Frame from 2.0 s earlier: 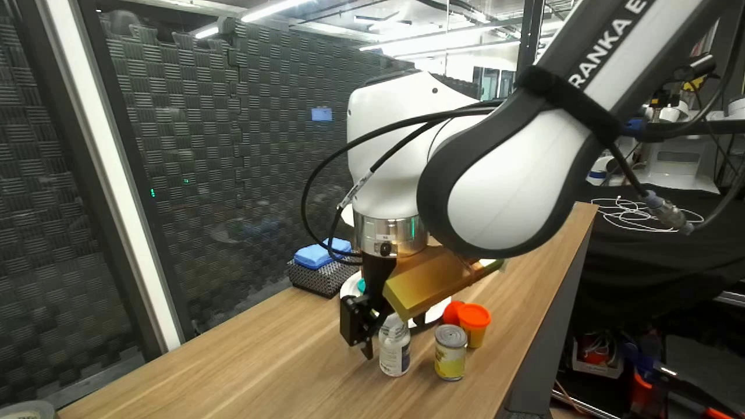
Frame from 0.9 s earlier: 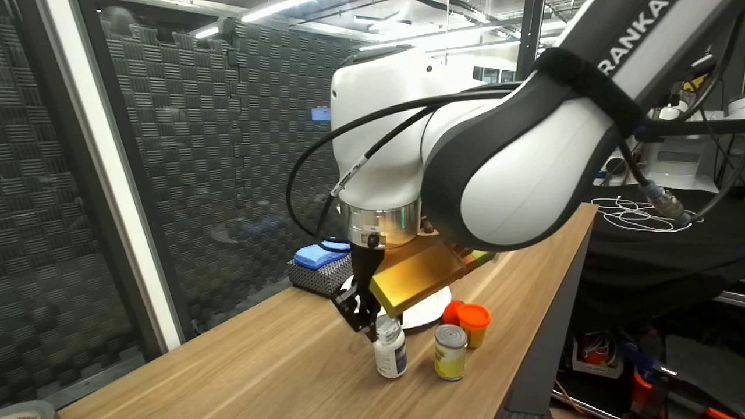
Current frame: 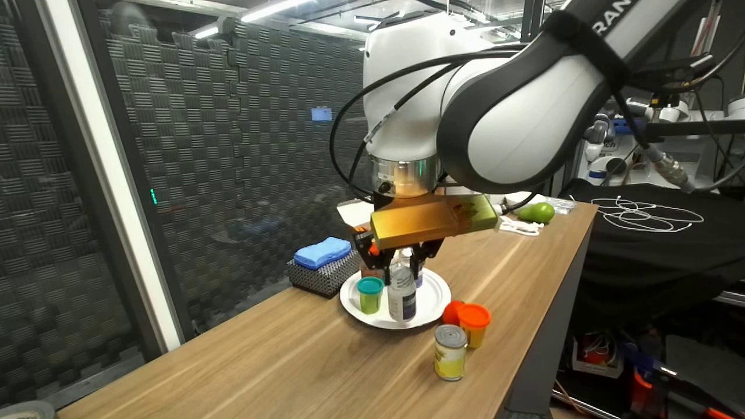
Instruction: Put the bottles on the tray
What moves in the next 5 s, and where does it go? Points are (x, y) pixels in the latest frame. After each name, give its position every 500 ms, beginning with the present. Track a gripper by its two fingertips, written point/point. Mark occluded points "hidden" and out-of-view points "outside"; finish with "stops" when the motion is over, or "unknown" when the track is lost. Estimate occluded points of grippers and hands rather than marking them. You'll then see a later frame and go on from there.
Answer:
white pill bottle: (402, 292) (400, 286) (398, 278) stops
gripper: (411, 275)/(387, 281) (411, 275)/(389, 277) (409, 265)/(388, 265) (407, 267)/(386, 266) (414, 262)/(372, 260) (418, 244)/(368, 241) (480, 301)/(418, 309) (502, 316)/(439, 325) (505, 335)/(441, 341) (488, 339)/(425, 340) (483, 343)/(421, 343)

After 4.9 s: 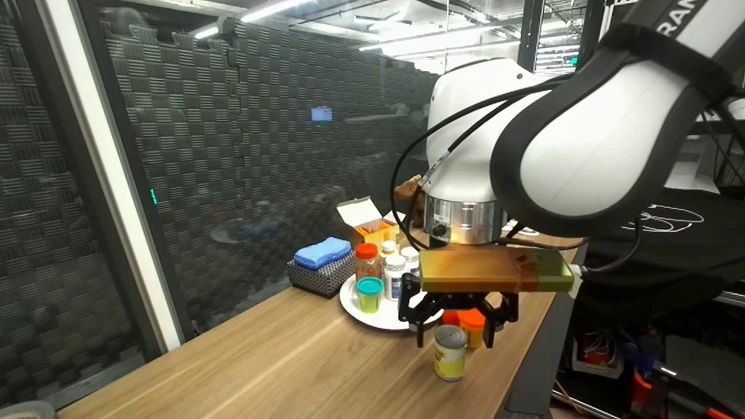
yellow-labelled tin can: (451, 353) (447, 351) (442, 349) (428, 336) (411, 315) (403, 304) (400, 299) stops
gripper: (485, 342)/(422, 343) (471, 340)/(420, 340) (459, 337)/(430, 337) (441, 326)/(413, 327) (420, 297)/(393, 299) (414, 297)/(389, 297) (410, 285)/(387, 284) (410, 294)/(388, 293) (412, 298)/(385, 297) (420, 292)/(370, 289) (449, 271)/(397, 279)

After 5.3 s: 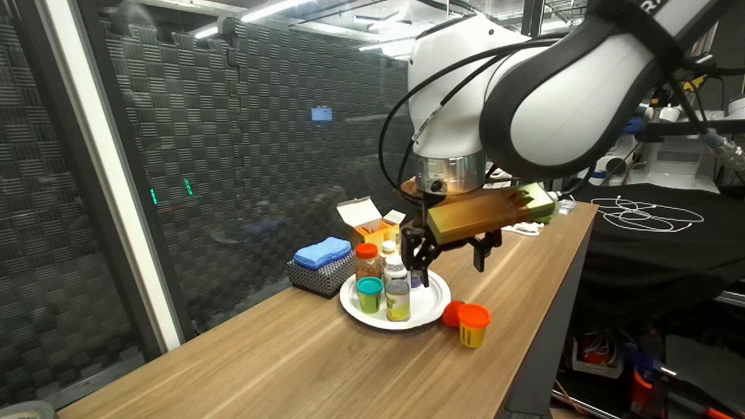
yellow tub with orange lid: (473, 326) (473, 326) (473, 326) (467, 316) (457, 301) (448, 285) (439, 279) (429, 279) (420, 278) stops
red toy strawberry: (454, 313) (454, 313) (454, 313) (458, 312) (464, 309) stops
gripper: (476, 268)/(427, 283) (496, 302)/(451, 318) (497, 310)/(453, 326) (483, 314)/(458, 323) (475, 302)/(450, 309) (460, 270)/(434, 275) (447, 277)/(422, 280) (433, 272)/(409, 274) (434, 273)/(408, 274) (437, 255)/(395, 256) (449, 238)/(405, 237)

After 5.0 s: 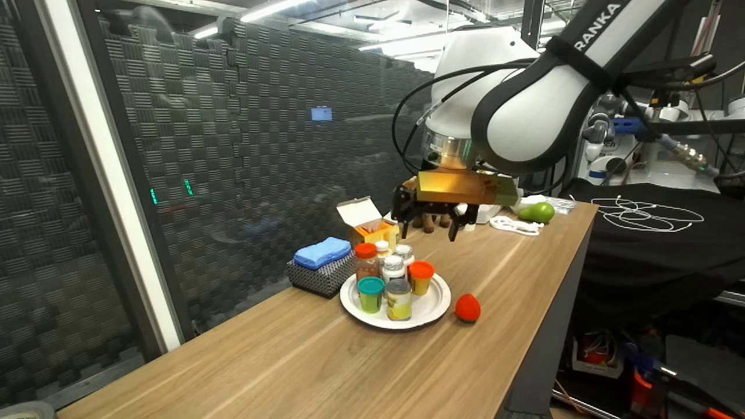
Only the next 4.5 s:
red toy strawberry: (468, 308) (468, 308) (468, 308) (468, 308) (468, 307) (465, 294) (455, 288) (438, 288) (423, 289) (410, 293)
gripper: (449, 238)/(405, 237) (484, 264)/(439, 268) (499, 281)/(454, 286) (498, 303)/(452, 306) (489, 314)/(456, 316) (480, 306)/(457, 306) (462, 292)/(439, 293) (447, 297)/(424, 298) (442, 285)/(407, 285) (450, 269)/(405, 269)

